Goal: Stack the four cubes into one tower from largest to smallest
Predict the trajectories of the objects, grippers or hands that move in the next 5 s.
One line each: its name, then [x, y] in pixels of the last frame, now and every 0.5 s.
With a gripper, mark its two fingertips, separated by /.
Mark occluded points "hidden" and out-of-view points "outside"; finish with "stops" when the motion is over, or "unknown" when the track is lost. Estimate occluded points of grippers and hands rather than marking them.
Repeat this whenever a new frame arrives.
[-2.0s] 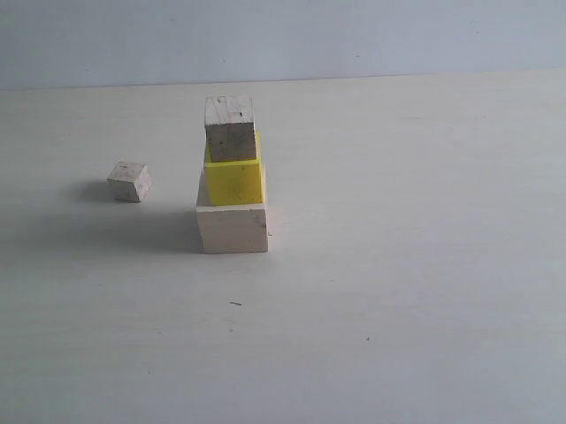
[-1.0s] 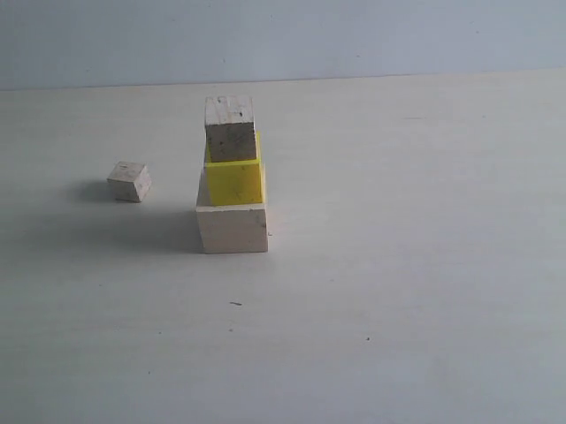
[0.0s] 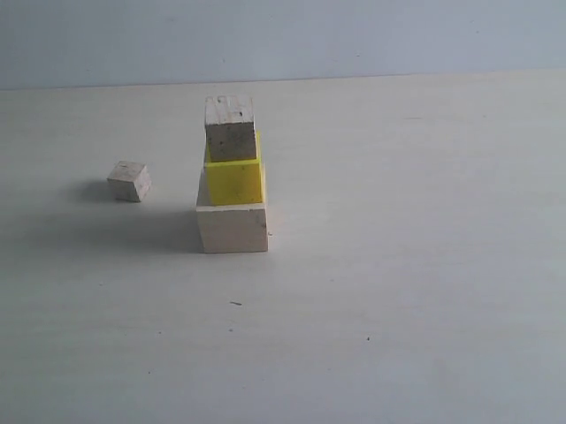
smallest wooden cube: [129, 181] [129, 181] [129, 181] [129, 181] [129, 181] [129, 181] [129, 181] [129, 181] [129, 181] [117, 173] [69, 114]
robot's left gripper: outside outside outside outside [86, 105]/[86, 106] [110, 134]/[112, 135] [85, 151]/[130, 161] [106, 154]/[148, 165] [113, 172]/[154, 182] [108, 170]/[142, 177] [44, 88]/[84, 102]

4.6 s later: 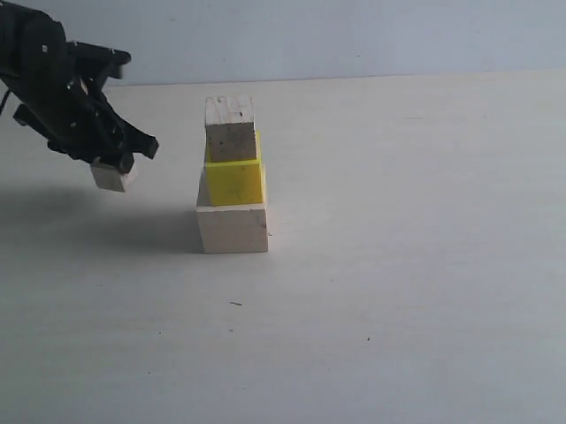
smallest wooden cube: [114, 170] [58, 100] [56, 45] [113, 55] [170, 65] [208, 72] [216, 73] [225, 73] [229, 83] [227, 86] [225, 89]
robot's left gripper: [97, 158]/[132, 167] [33, 81]/[73, 96] [27, 26]/[68, 31] [112, 40]/[159, 36] [156, 51]/[194, 67] [213, 44]/[229, 75] [224, 48]/[229, 82] [222, 44]/[225, 78] [231, 57]/[234, 90] [226, 57]/[229, 90] [224, 62]/[226, 95]

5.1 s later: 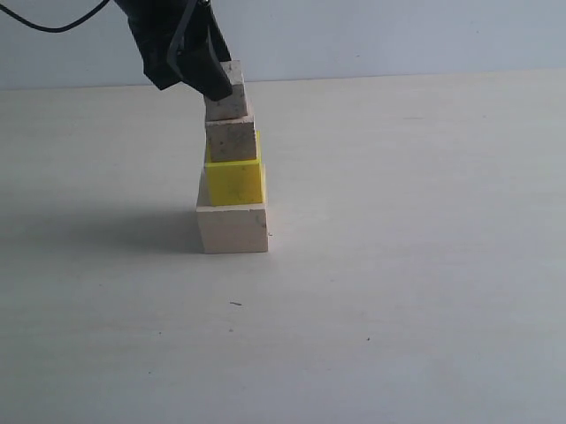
robot's left gripper: [224, 62]/[226, 95] [225, 62]/[226, 95] [225, 62]/[226, 96] [224, 59]/[225, 97] [220, 60]/[221, 98] [211, 29]/[213, 70] outside [96, 38]/[97, 38] [158, 101]/[158, 102] [181, 95]/[181, 96] [192, 91]/[192, 91]

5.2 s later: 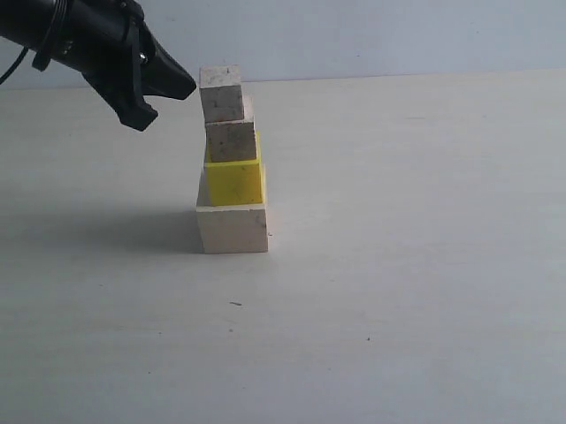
robot's left gripper: [191, 89]/[192, 90] [196, 96]/[196, 97] [199, 94]/[199, 94] [199, 92]/[199, 93] [188, 83]/[188, 84] outside outside outside outside outside outside

